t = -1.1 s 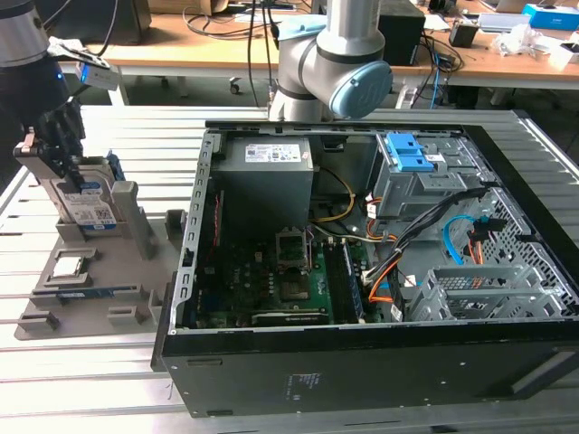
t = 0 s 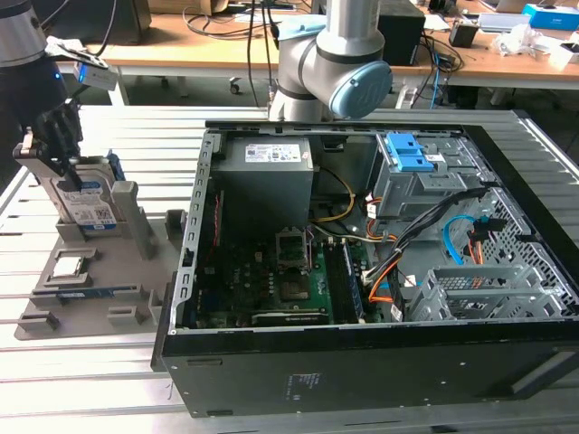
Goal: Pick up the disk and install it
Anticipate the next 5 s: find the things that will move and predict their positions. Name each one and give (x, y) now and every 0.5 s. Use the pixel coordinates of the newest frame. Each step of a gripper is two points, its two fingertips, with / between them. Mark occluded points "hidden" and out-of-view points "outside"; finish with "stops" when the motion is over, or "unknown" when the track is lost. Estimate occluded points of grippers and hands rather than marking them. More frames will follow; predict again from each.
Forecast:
hard disk in blue caddy: (88, 198) (88, 197) (87, 197) (87, 197) (86, 195) (83, 190) (81, 187) (79, 183) (76, 178) (73, 171) (69, 164)
black two-finger gripper: (71, 192)/(78, 178) (71, 191)/(78, 178) (71, 191)/(77, 177) (71, 190)/(77, 177) (70, 188)/(76, 175) (67, 184)/(74, 171) (65, 180)/(71, 166) (62, 175)/(69, 162) (60, 170)/(66, 156) (56, 163)/(63, 150) (52, 156)/(59, 143)

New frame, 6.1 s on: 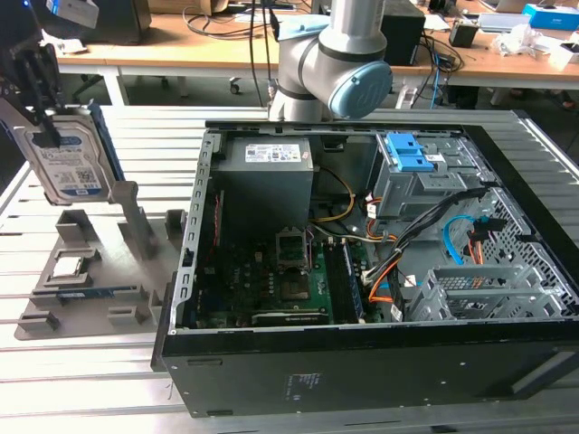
hard disk in blue caddy: (65, 155) (61, 146) (57, 138) (53, 129) (50, 121) (46, 112) (42, 103) (37, 91) (31, 78) (24, 65) (18, 51)
black two-finger gripper: (47, 146)/(54, 134) (42, 137)/(50, 124) (38, 127)/(45, 115) (33, 117)/(41, 105) (29, 108)/(37, 97) (24, 97)/(33, 86) (20, 87)/(29, 77) (15, 75)/(24, 64) outside outside outside

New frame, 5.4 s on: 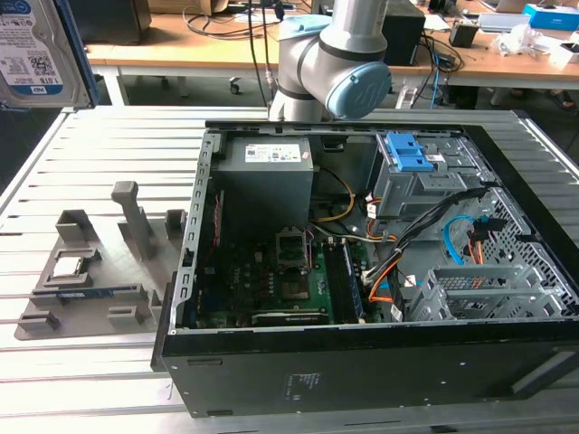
hard disk in blue caddy: (13, 41) (27, 41) (40, 41) (54, 41) (83, 41) (112, 41) (143, 42) (163, 42) (182, 42) (199, 42) (221, 43)
black two-finger gripper: outside outside outside (28, 14)/(38, 5) (58, 15)/(66, 6) (90, 16)/(97, 7) (123, 17)/(129, 8) (146, 18)/(151, 9) (168, 18)/(173, 9) (186, 19)/(190, 10) (211, 19)/(214, 10)

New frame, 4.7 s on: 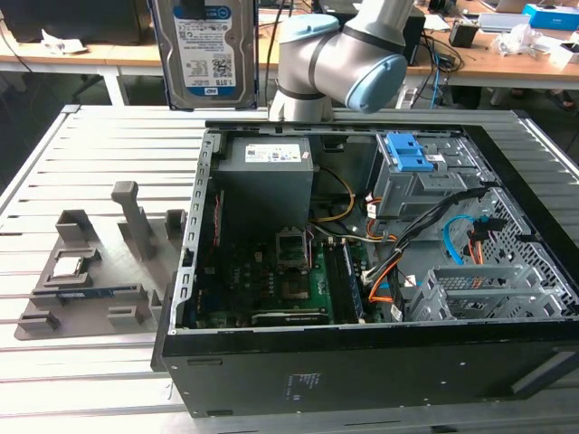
hard disk in blue caddy: (205, 42) (232, 43) (258, 44) (284, 44) (311, 45) (338, 45) (360, 46) (362, 50) (364, 53) (366, 57) (368, 61)
black two-finger gripper: (194, 19)/(197, 10) (222, 20)/(225, 11) (251, 21)/(252, 12) (279, 21)/(279, 12) (307, 22)/(307, 13) (336, 23)/(334, 14) (359, 24)/(356, 15) (361, 28)/(358, 19) (363, 33)/(360, 23) (365, 37)/(362, 26) (367, 41)/(364, 30)

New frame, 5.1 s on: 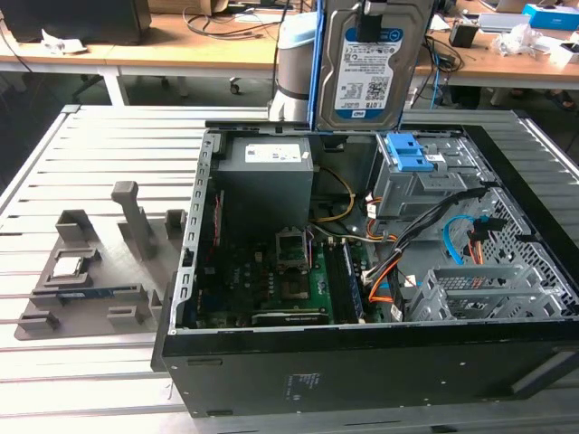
hard disk in blue caddy: (368, 61) (376, 74) (384, 87) (391, 100) (399, 114) (414, 142) (429, 161) (446, 169) (463, 177) (480, 183) (500, 187)
black two-finger gripper: (367, 42)/(365, 31) (375, 55)/(371, 44) (382, 69)/(378, 57) (389, 84)/(385, 71) (397, 99)/(392, 84) (412, 130)/(406, 113) (429, 153)/(423, 135) (449, 162)/(442, 143) (469, 172)/(461, 151) (489, 180)/(480, 159) (512, 183)/(503, 163)

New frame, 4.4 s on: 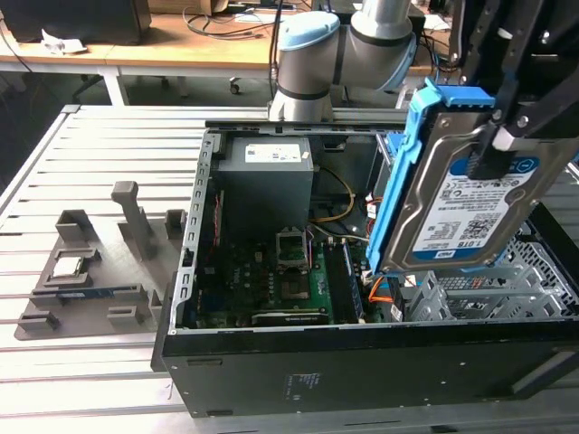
hard disk in blue caddy: (476, 183) (496, 186) (516, 190) (537, 193) (557, 196) (565, 198) (569, 198) (574, 199) (568, 202) (556, 207) (544, 212)
black two-finger gripper: (485, 179)/(476, 158) (507, 182)/(498, 162) (530, 186)/(521, 166) (552, 189)/(543, 169) (575, 193)/(565, 173) (577, 194)/(572, 174) (577, 195)/(575, 175) (577, 195)/(577, 175) (574, 198)/(572, 179) (566, 204)/(562, 184) (557, 209)/(551, 190)

